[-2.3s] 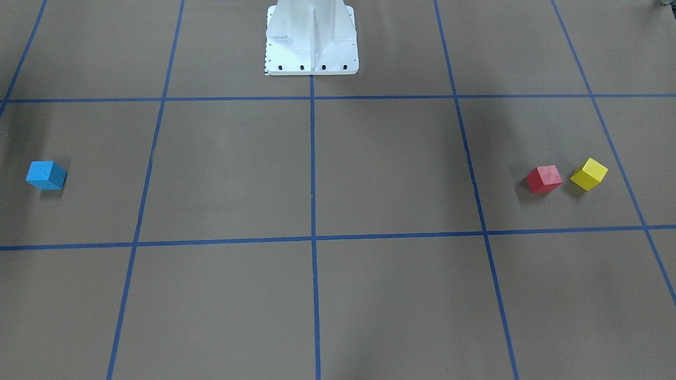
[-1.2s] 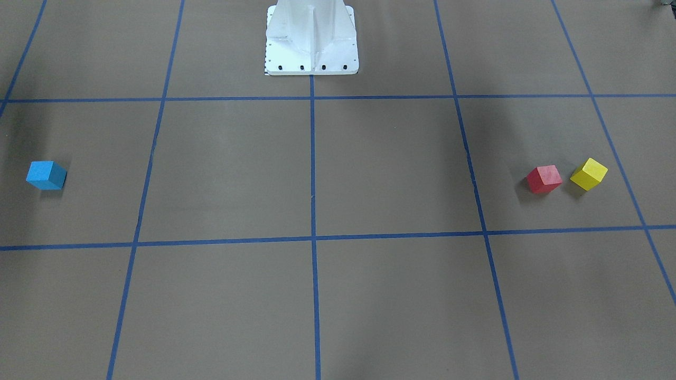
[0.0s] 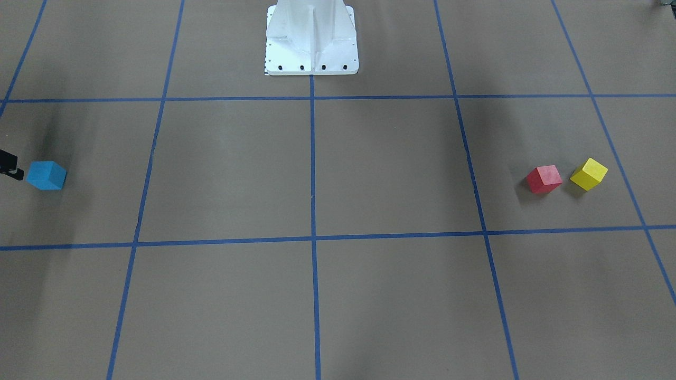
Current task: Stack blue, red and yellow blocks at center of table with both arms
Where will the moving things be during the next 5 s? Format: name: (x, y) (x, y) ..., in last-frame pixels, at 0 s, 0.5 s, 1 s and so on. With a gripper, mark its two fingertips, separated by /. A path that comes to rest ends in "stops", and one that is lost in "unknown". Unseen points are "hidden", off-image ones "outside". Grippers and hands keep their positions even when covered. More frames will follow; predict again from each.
blue block: (47, 175) (47, 175) (47, 175) (47, 175) (47, 175) (48, 175) (99, 189) (157, 204) (190, 213) hidden (314, 213)
robot's right gripper: (19, 176)/outside (39, 169)/outside (52, 170)/(12, 176) (58, 171)/(19, 177) (60, 173)/(23, 178) (57, 175)/(35, 178) (69, 173)/(47, 178) (135, 195)/(111, 199) (243, 218)/(218, 221) (306, 223)/(283, 225) (323, 209)/(301, 212)

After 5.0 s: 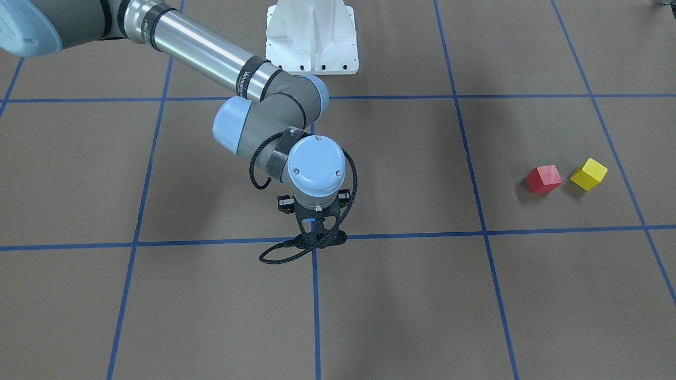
robot's left gripper: outside outside outside outside outside outside (652, 142)/(611, 145) (596, 166)/(558, 169) (572, 177)/(537, 179) (572, 177)/(537, 180) (564, 177)/(530, 179)
robot's right gripper: (323, 209)/(301, 212) (328, 203)/(306, 205) (321, 206)/(300, 208) (323, 205)/(301, 206) (331, 204)/(293, 205) (304, 218)/(261, 218) (218, 239)/(174, 239) (181, 242)/(136, 244) stops

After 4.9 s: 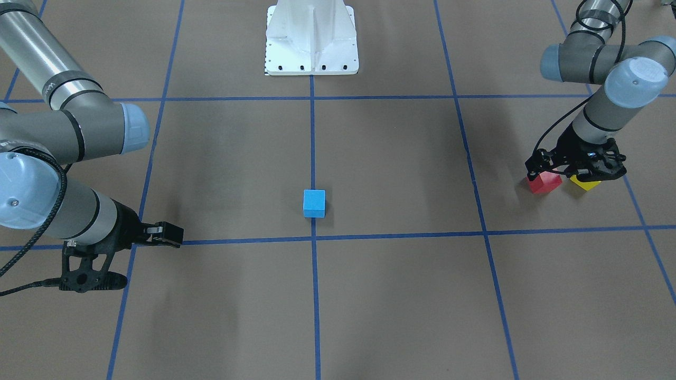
red block: (544, 179) (543, 179) (542, 179) (534, 181) (498, 186) (430, 188) (362, 191) (327, 190) (317, 191) stops
robot's left gripper: (566, 177)/(531, 180) (564, 177)/(530, 180) (559, 179)/(532, 181) (550, 178)/(530, 179) (507, 188)/(484, 189) (431, 186)/(408, 185) (369, 196)/(345, 194) (335, 194)/(311, 194) (330, 199)/(306, 199) stops
robot's right gripper: (177, 243)/(132, 244) (177, 242)/(132, 244) (178, 242)/(133, 244) (177, 240)/(133, 242) (172, 239)/(127, 241) (163, 242)/(117, 244) stops

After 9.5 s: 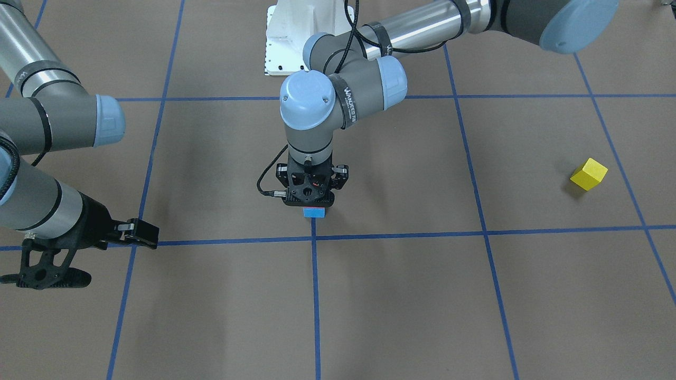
robot's left gripper: (325, 194)/(303, 193) (326, 195)/(303, 194) (334, 194)/(294, 192) (336, 197)/(294, 195) (406, 191)/(363, 189) (512, 184)/(471, 187) (582, 188)/(537, 180) (612, 178)/(571, 163) (614, 176)/(577, 160) (619, 178)/(582, 164) (620, 183)/(584, 169)

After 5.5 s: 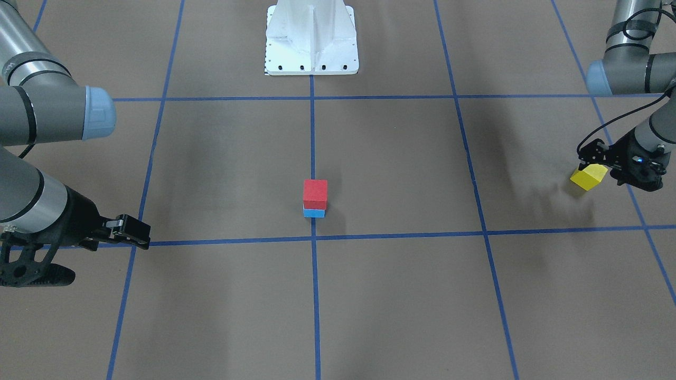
yellow block: (588, 174) (588, 174) (588, 174) (588, 174) (588, 175) (576, 176) (545, 177) (488, 180) (416, 180) (344, 181) (316, 186)
robot's left gripper: (619, 184)/(583, 170) (618, 183)/(582, 169) (612, 181)/(577, 167) (611, 180)/(577, 166) (606, 180)/(578, 168) (589, 175)/(570, 165) (564, 186)/(543, 178) (521, 187)/(495, 181) (424, 174)/(398, 171) (351, 184)/(324, 183) (327, 195)/(301, 194)
robot's right gripper: (146, 244)/(99, 246) (145, 245)/(97, 246) (144, 245)/(96, 247) (143, 245)/(95, 247) (143, 245)/(95, 247) (143, 246)/(95, 247) (142, 245)/(94, 247) (139, 246)/(91, 247) (138, 246)/(89, 248) (132, 242)/(83, 245) (118, 239)/(69, 244)

